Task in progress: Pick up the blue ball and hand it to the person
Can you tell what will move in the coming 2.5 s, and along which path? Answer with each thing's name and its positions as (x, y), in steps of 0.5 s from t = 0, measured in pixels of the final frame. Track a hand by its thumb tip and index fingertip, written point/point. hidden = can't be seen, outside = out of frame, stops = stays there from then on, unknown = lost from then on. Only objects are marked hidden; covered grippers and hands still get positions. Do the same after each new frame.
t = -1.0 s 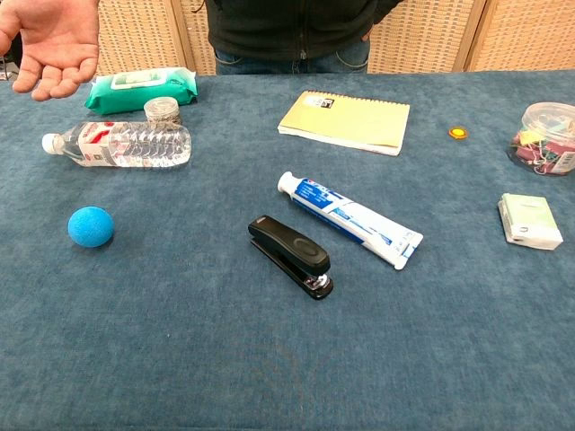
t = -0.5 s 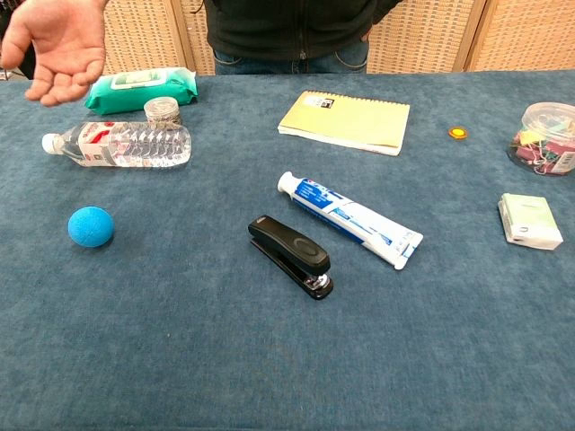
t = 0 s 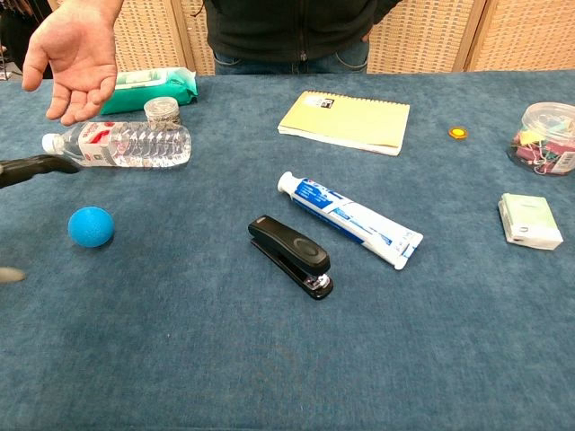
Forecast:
blue ball: (91, 227) (91, 227) (61, 197) (33, 76) (46, 48) (54, 65)
black and white robot hand: (22, 275)/(77, 170) (93, 260)/(128, 200) (77, 211)/(76, 189) (54, 86)/(40, 70) (70, 56)/(56, 42) (47, 46)/(38, 8)
human hand: (29, 87)/(52, 116) (29, 90)/(51, 118) (28, 89)/(50, 117) (27, 86)/(49, 115) (23, 82)/(43, 105) (21, 78)/(36, 94)

